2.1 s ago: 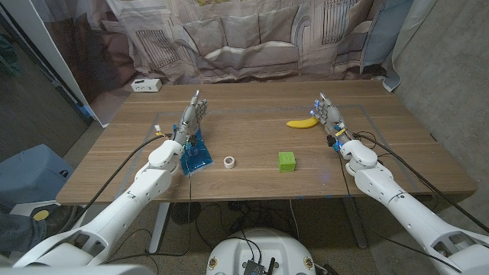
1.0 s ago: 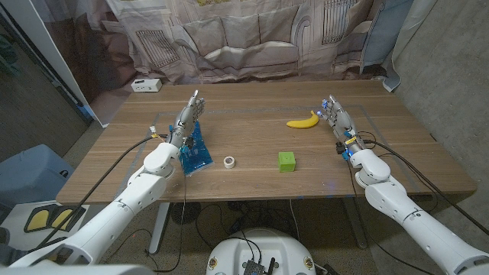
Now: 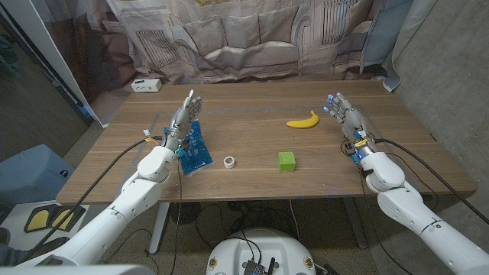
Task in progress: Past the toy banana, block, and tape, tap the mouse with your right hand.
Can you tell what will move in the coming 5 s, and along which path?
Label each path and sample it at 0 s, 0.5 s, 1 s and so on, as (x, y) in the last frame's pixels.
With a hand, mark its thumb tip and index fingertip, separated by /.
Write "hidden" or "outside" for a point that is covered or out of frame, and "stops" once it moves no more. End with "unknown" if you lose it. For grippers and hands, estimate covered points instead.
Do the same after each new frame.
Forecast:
left robot hand: (192, 90)/(199, 98) (192, 89)/(199, 96) (193, 87)/(201, 95) (196, 88)/(204, 95) (199, 87)/(206, 94) (201, 85)/(208, 93) (202, 84)/(209, 92) (205, 83)/(211, 91) (207, 83)/(213, 91) stops
right robot hand: (338, 93)/(329, 97) (345, 95)/(335, 99) (355, 100)/(344, 103) (366, 104)/(355, 107) (377, 107)/(364, 111) (386, 111)/(373, 114) (395, 115)/(381, 117) (401, 120)/(388, 122) (406, 126)/(394, 127) (401, 130)/(396, 128) (394, 133)/(397, 128)

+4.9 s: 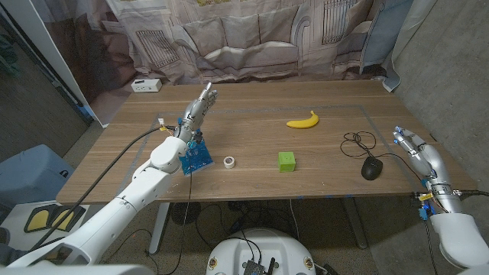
right robot hand: (395, 133)/(397, 128) (389, 135)/(399, 126) (381, 137)/(398, 124) (374, 139)/(392, 125) (371, 142)/(387, 129) (369, 144)/(384, 134) (367, 145)/(380, 140) (364, 146)/(376, 143) (362, 148)/(373, 146) (361, 149)/(373, 149) (360, 150)/(372, 152)

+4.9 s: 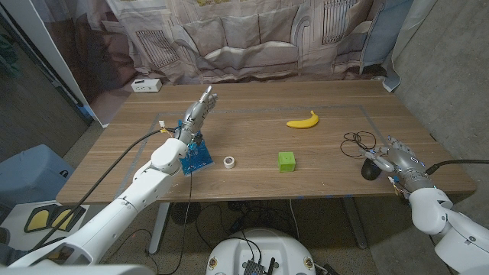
right robot hand: (360, 150)/(372, 151) (360, 152)/(373, 153) (362, 154)/(373, 155) (363, 156)/(373, 156) (364, 158)/(373, 157) (365, 158)/(373, 157) (365, 158)/(373, 155) (365, 156)/(375, 150) (365, 154)/(376, 144) (364, 151)/(379, 137) (362, 148)/(382, 130)

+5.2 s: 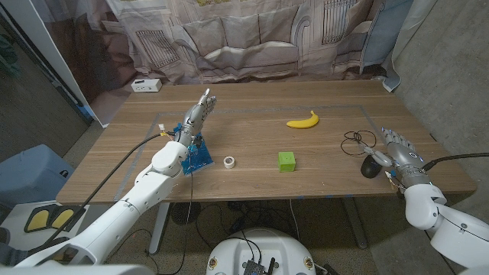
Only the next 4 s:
right robot hand: (361, 146)/(382, 128) (358, 140)/(381, 125) (355, 134)/(377, 118) (352, 127)/(373, 113) (349, 120)/(365, 111) (345, 115)/(356, 108) (342, 110)/(348, 107) (339, 104)/(341, 106) (333, 101)/(329, 103)

